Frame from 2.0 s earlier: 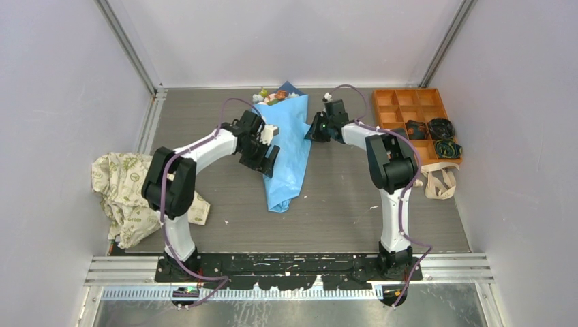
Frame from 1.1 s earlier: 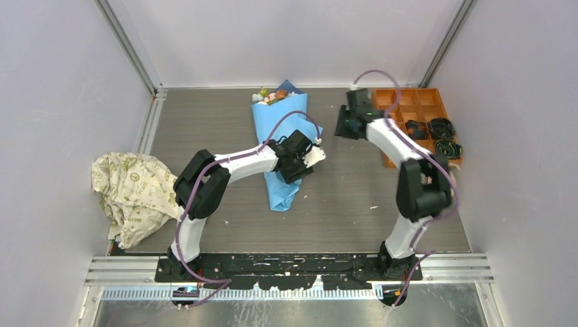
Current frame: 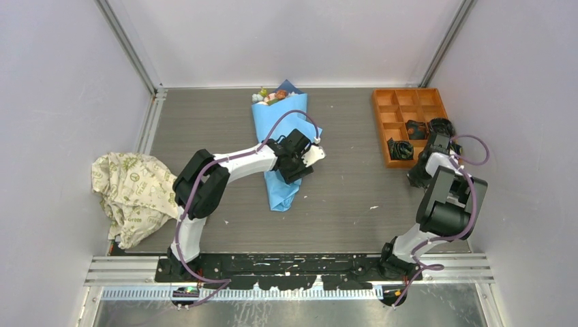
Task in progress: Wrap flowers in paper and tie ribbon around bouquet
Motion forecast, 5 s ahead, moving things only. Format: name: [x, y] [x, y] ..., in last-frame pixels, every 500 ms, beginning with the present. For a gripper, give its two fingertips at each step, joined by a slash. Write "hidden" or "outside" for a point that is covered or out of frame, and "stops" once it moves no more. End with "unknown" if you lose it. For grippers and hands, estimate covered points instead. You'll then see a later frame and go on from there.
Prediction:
beige ribbon: hidden [413, 163] [358, 138] [361, 183] [364, 184] stops
robot's left gripper: [288, 168]/[294, 181] [288, 168]/[294, 181] [288, 168]/[294, 181] [288, 168]/[294, 181] [288, 168]/[294, 181] [289, 167]/[295, 181] [289, 167]/[295, 181] [299, 183]/[302, 202] [311, 189]/[312, 207] [309, 183]/[310, 199] [309, 190]/[309, 190]
robot's right gripper: [414, 185]/[414, 185] [398, 118]/[398, 118] [372, 88]/[372, 88] [338, 178]/[353, 184] [314, 134]/[332, 143] [289, 134]/[300, 144] [289, 143]/[289, 143] stops

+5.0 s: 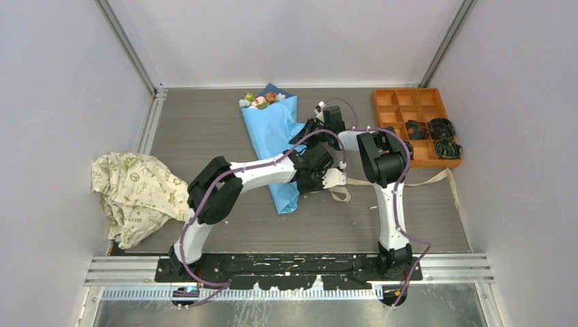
flower bouquet in blue paper: [275, 142] [278, 140] [280, 141] [280, 143] [280, 145] [280, 145] [280, 145] [281, 145] [284, 144] [289, 140] [292, 143]
beige ribbon: [368, 184] [368, 184] [371, 184] [372, 184] [372, 184] [372, 184] [372, 184] [372, 184] [361, 188] [340, 194] [333, 192]
robot's left gripper: [308, 190]/[308, 191] [293, 221]/[293, 221] [311, 195]/[310, 211] [325, 175]/[320, 185] [332, 175]/[328, 186] [326, 181]/[331, 195] [324, 183]/[336, 195] [333, 189]/[333, 190] [313, 215]/[313, 216] [233, 218]/[233, 218] [219, 165]/[220, 165]
robot's right gripper: [291, 143]/[291, 143] [294, 143]/[294, 143] [294, 140]/[294, 140] [294, 140]/[294, 140] [296, 142]/[296, 142] [297, 144]/[297, 144] [297, 144]/[297, 144] [297, 144]/[297, 144] [299, 141]/[299, 141] [302, 136]/[302, 136] [303, 133]/[303, 133]

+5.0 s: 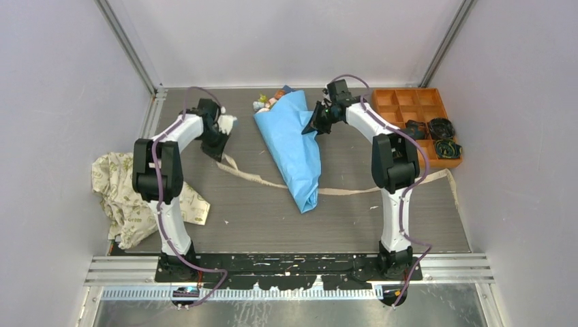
flower bouquet in blue paper: [292, 143] [282, 160] [264, 177] [256, 185] [257, 184] [257, 184] [257, 184] [255, 182] [251, 178] stops
beige ribbon: [332, 191] [323, 173] [306, 175] [298, 179] [298, 179] [294, 178] [283, 177] [270, 173] [266, 171] [266, 172] [264, 158]
robot's left gripper: [219, 161]/[220, 161] [212, 116]/[212, 117] [255, 137]/[256, 137] [271, 173]/[271, 173] [273, 172]/[273, 173] [273, 172]/[273, 172] [272, 172]/[273, 172] [271, 168]/[272, 168] [265, 165]/[266, 165] [265, 165]/[266, 165] [262, 137]/[263, 137]
robot's right gripper: [303, 134]/[303, 134] [304, 166]/[304, 166] [272, 179]/[272, 179] [276, 180]/[284, 183] [341, 155]/[361, 170] [335, 166]/[345, 177] [340, 165]/[340, 165] [262, 174]/[262, 174] [278, 205]/[287, 195] [255, 184]/[265, 183] [266, 189]/[266, 189]

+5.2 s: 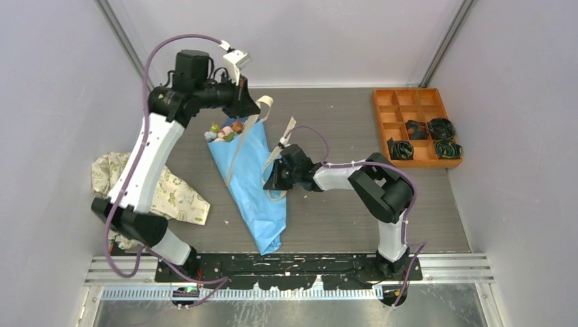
beige ribbon: [263, 151] [260, 156] [266, 153] [266, 152] [267, 154] [267, 159] [264, 167] stops
robot's left gripper: [261, 110]/[261, 110] [282, 134]/[283, 134] [276, 122]/[276, 122] [284, 121]/[284, 121] [282, 124]/[283, 124] [279, 133]/[279, 133] [280, 151]/[280, 150] [264, 135]/[279, 135] [263, 149]/[263, 172] [269, 152]/[264, 173] [264, 160]/[263, 165]
robot's right gripper: [266, 187]/[266, 187] [240, 161]/[242, 160] [249, 184]/[258, 183] [242, 165]/[251, 163] [244, 161]/[253, 159] [249, 169]/[259, 165] [250, 170]/[259, 166] [261, 168]/[261, 168] [261, 159]/[261, 159] stops

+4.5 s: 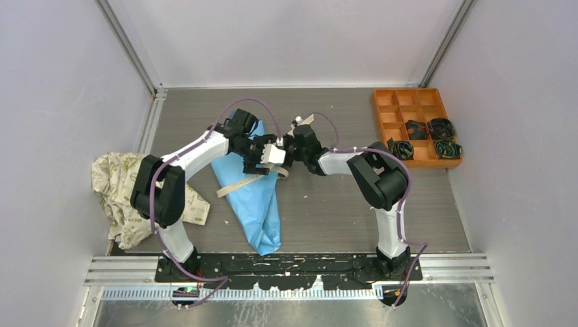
robot's left gripper: [269, 152]/[264, 173] [263, 161]/[263, 165] [259, 167]/[259, 167] [255, 170]/[255, 171] [252, 173]/[252, 174] [253, 173]/[253, 173] [252, 171]/[253, 171] [250, 173]/[250, 173] [251, 171]/[251, 172] [256, 160]/[257, 173] [260, 177]/[259, 181]
robot's right gripper: [263, 159]/[263, 159] [263, 162]/[263, 162] [264, 149]/[264, 149] [260, 154]/[263, 156] [276, 147]/[290, 147] [272, 169]/[280, 157] [263, 173]/[267, 158] [261, 172]/[262, 160] [265, 178]/[266, 176] [262, 181]/[263, 181] [263, 186]/[263, 185]

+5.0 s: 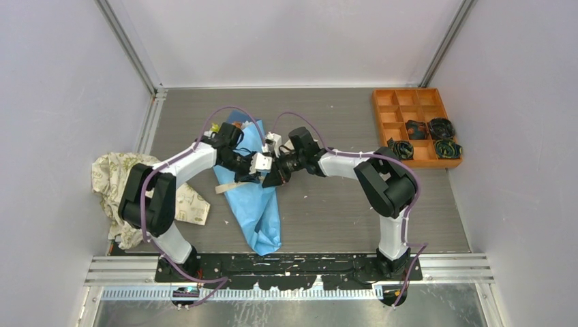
robot's left gripper: [260, 179]/[260, 182] [257, 171]/[257, 172] [256, 168]/[256, 168] [255, 162]/[255, 162] [253, 161]/[253, 162] [242, 175]/[245, 179] [252, 162]/[255, 172] [254, 172]/[254, 172] [257, 169]/[258, 169] stops
robot's right gripper: [262, 186]/[263, 184] [279, 171]/[286, 165] [275, 183]/[284, 176] [250, 184]/[255, 178] [264, 179]/[269, 176] [264, 170]/[272, 165] [266, 167]/[273, 163] [264, 165]/[271, 163] [264, 158]/[270, 160] stops

